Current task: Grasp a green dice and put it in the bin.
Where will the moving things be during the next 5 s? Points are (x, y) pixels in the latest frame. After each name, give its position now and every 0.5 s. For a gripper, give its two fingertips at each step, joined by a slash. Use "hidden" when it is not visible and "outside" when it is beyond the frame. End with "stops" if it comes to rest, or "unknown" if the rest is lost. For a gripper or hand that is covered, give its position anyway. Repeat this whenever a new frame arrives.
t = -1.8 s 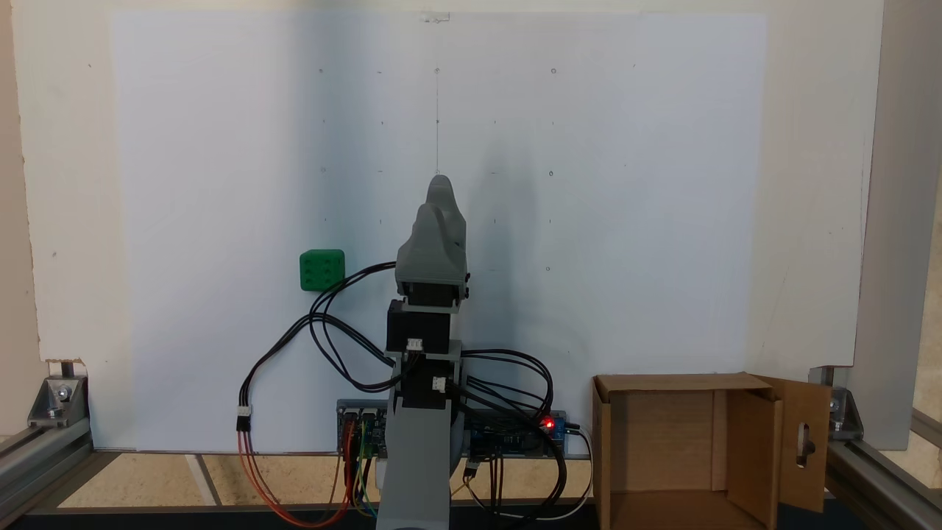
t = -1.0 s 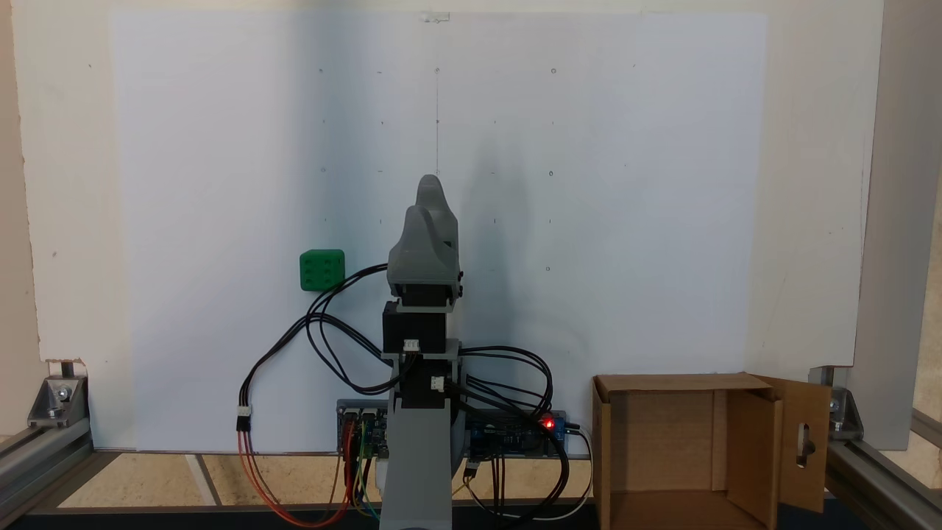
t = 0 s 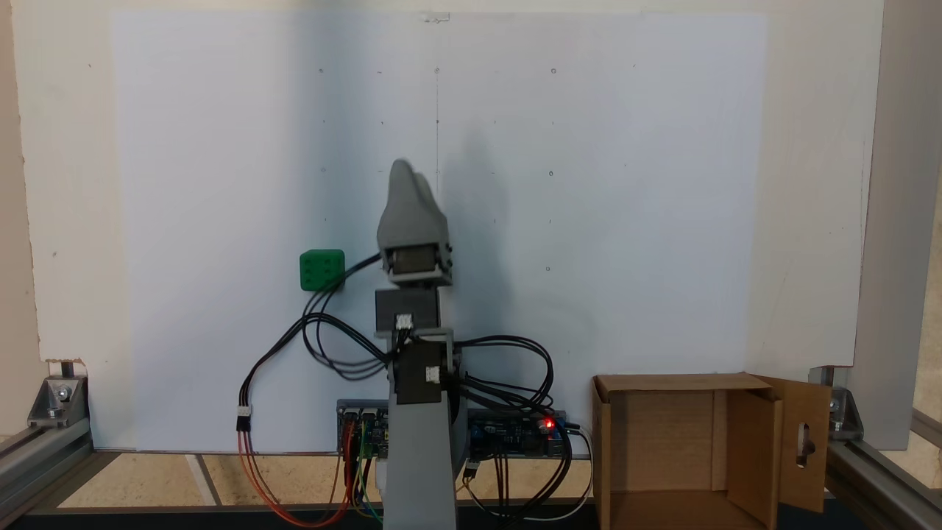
gray robot gripper: (400, 160)/(417, 174) (380, 130)/(384, 171) (334, 185)/(339, 258) (314, 199)/(320, 274) (293, 213)/(302, 290) (291, 224)/(300, 302) (307, 228)/(312, 303) (308, 227)/(312, 302) (319, 229)/(319, 302) stops

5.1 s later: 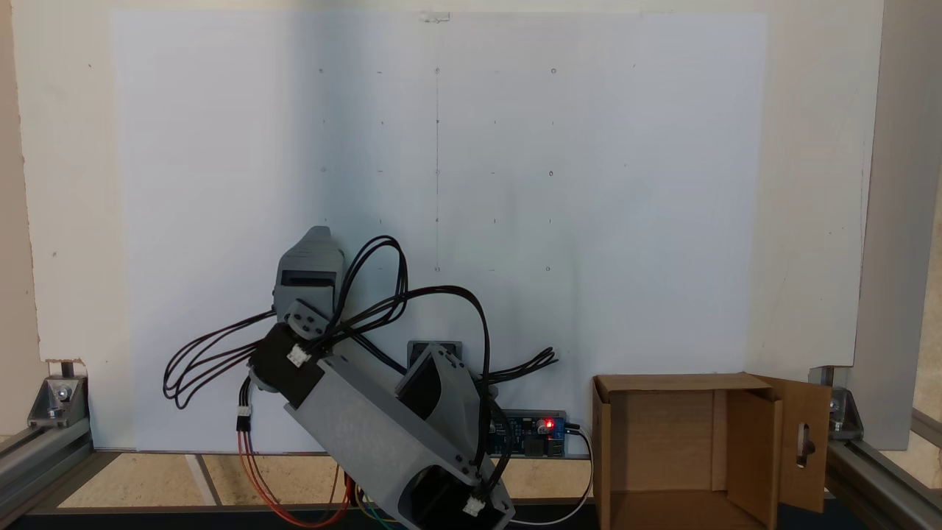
green dice: hidden (322, 269) (322, 269) hidden hidden hidden hidden (561, 199) (701, 402) (693, 449) hidden
gray robot gripper: (322, 227)/(324, 300) (319, 222)/(319, 293) (323, 222)/(319, 291) (329, 229)/(322, 290) (320, 254)/(317, 289) (318, 240)/(313, 274) (405, 196)/(389, 226) (580, 211)/(545, 219) (721, 411)/(681, 415) (716, 455)/(674, 462) (841, 434)/(752, 442)

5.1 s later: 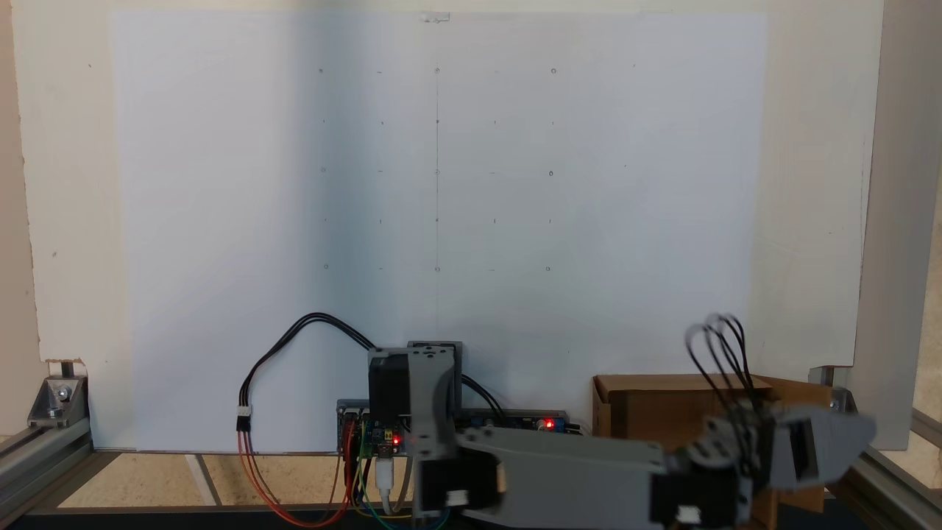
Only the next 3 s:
gray robot gripper: (873, 427)/(771, 434) (614, 143)/(592, 174) (549, 148)/(536, 172) (484, 154)/(480, 170) (419, 159)/(424, 168) (418, 180)/(425, 172) (417, 200)/(425, 175)

